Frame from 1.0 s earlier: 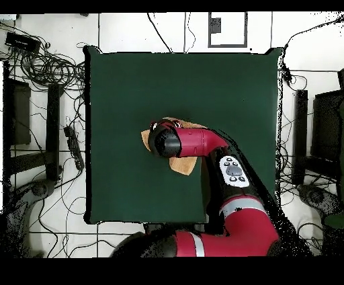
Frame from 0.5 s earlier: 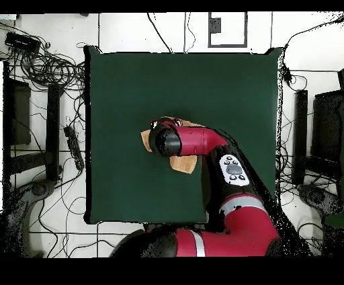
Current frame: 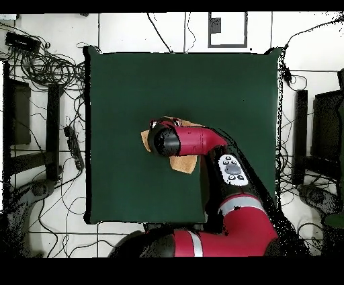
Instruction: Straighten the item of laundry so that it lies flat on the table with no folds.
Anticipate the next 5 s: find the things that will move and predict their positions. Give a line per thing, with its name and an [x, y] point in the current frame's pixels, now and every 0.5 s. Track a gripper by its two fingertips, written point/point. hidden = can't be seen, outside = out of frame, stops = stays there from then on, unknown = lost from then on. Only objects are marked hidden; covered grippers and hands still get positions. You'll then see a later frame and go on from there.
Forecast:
gripper: [168, 120]/[168, 120] [161, 116]/[165, 116] [152, 112]/[162, 111] [155, 113]/[166, 112] [162, 112]/[173, 112] [166, 114]/[176, 114] [165, 119]/[175, 118] [165, 119]/[175, 118] [170, 119]/[170, 119] stops

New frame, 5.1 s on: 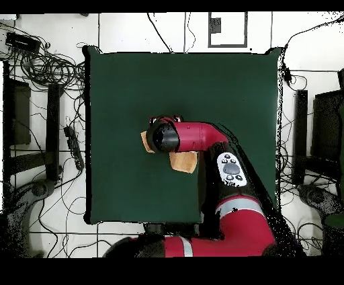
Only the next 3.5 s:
orange cloth: [179, 141] [180, 141] [179, 140] [177, 140] [174, 141] [170, 141] stops
gripper: [168, 118]/[168, 118] [164, 115]/[164, 115] [159, 113]/[159, 113] [144, 113]/[144, 113] [130, 115]/[130, 115] [126, 116]/[126, 116] stops

